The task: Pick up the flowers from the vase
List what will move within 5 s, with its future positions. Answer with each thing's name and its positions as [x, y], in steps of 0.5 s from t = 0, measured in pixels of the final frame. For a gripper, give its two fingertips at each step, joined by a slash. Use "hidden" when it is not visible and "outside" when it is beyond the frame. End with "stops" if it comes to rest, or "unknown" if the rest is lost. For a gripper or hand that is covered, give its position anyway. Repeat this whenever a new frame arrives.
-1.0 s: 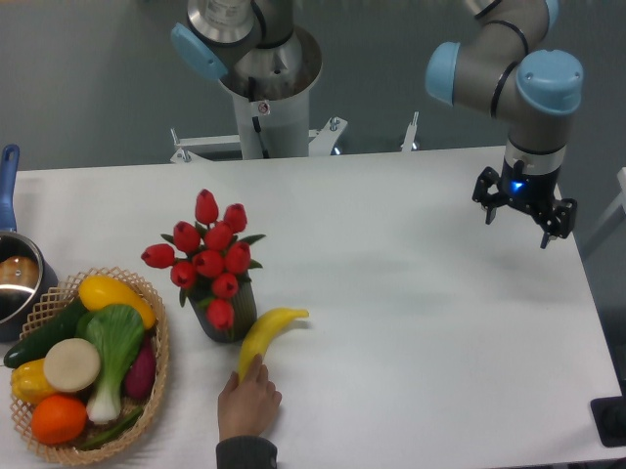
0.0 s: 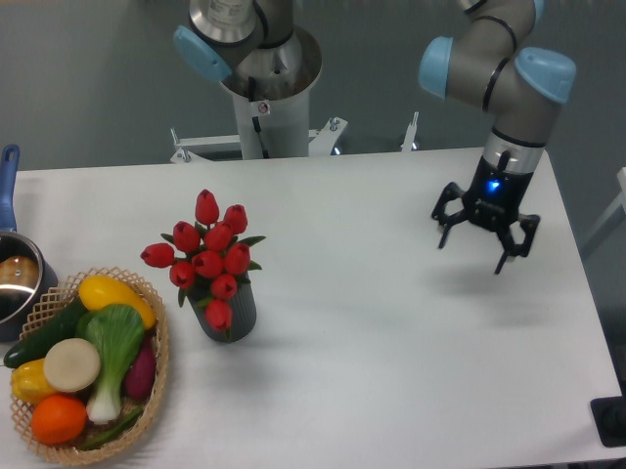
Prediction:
red tulip bouquet: [208, 262] [208, 262] [208, 262] [208, 262] [208, 262] [208, 262] [204, 264] [196, 265] [180, 239] [184, 215] [193, 187]
gripper: [493, 267]/[443, 244] [395, 273]/[346, 243] [275, 246]/[233, 208] [271, 253]/[229, 213] [255, 269]/[216, 225] [233, 286]/[196, 239] [213, 273]/[213, 272] [202, 271]/[202, 271] [183, 248]/[183, 248] [191, 230]/[191, 230] [208, 212]/[208, 212]

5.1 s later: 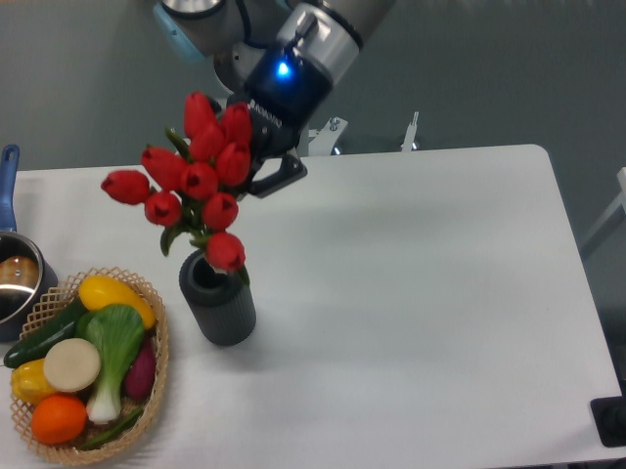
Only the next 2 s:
red tulip bouquet: [194, 184] [198, 140] [327, 153] [432, 199] [463, 228]
gripper: [206, 205]/[206, 205] [206, 169]/[206, 169] [325, 170]/[325, 170] [440, 214]/[440, 214] [450, 215]/[450, 215]

